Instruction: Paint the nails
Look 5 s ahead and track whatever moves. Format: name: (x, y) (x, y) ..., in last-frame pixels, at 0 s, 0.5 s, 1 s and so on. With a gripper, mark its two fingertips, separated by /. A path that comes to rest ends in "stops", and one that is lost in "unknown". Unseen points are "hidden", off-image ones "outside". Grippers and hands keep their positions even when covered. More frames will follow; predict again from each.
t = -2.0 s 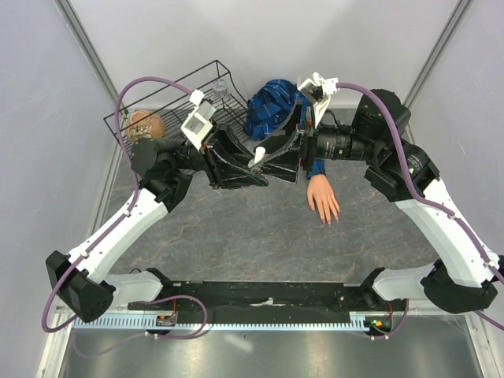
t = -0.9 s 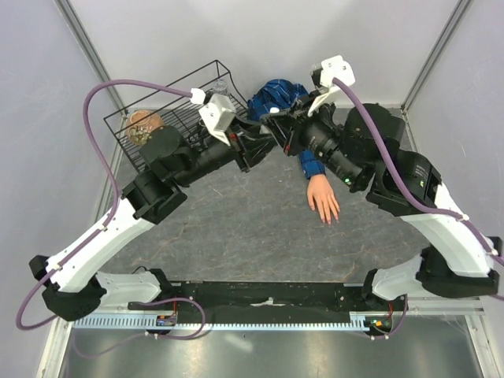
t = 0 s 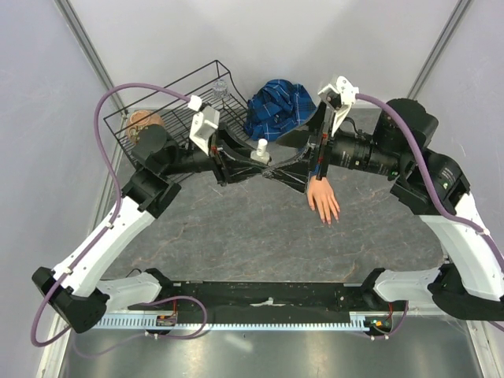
white-capped nail polish bottle: (261, 153) (254, 154) (257, 151) (265, 112) (259, 118) (256, 126) (254, 133) (252, 133) (255, 109) (260, 127) (252, 144)
robot's left gripper: (273, 162)/(272, 168) (269, 167)/(266, 172) (271, 165)/(268, 170) (277, 114)/(281, 118) (268, 122)/(272, 126) (266, 137)/(266, 141) (266, 147)/(264, 151) (266, 147)/(264, 150) (272, 113)/(277, 117) (273, 130)/(277, 134) (266, 150)/(267, 156)
robot's right gripper: (264, 169)/(277, 140) (259, 155)/(261, 136) (252, 147)/(252, 144) (267, 105)/(267, 105) (266, 117)/(296, 103) (258, 133)/(266, 119) (254, 128)/(255, 124) (250, 125)/(250, 125) (256, 104)/(256, 104) (255, 126)/(284, 113) (257, 140)/(268, 122)

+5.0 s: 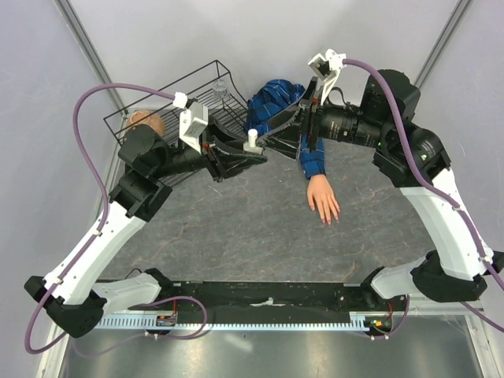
white-capped nail polish bottle: (252, 144) (255, 150) (253, 138) (257, 120) (259, 136) (261, 151) (264, 161) (278, 170) hidden hidden (251, 232)
robot's left gripper: (266, 150)/(267, 157) (269, 160)/(268, 167) (270, 152)/(270, 157) (272, 121)/(276, 126) (273, 150)/(275, 156) (274, 168)/(274, 174) (272, 167)/(273, 173) (247, 141)/(262, 169) (187, 118)/(218, 131) (182, 122)/(213, 133) (179, 126)/(209, 136)
robot's right gripper: (257, 140)/(268, 122) (254, 144)/(254, 137) (250, 135)/(250, 135) (254, 116)/(264, 112) (260, 144)/(281, 127) (260, 157)/(263, 151) (261, 152)/(261, 152) (279, 157)/(279, 157) (267, 203)/(267, 203) (250, 222)/(250, 222) (247, 224)/(247, 223)

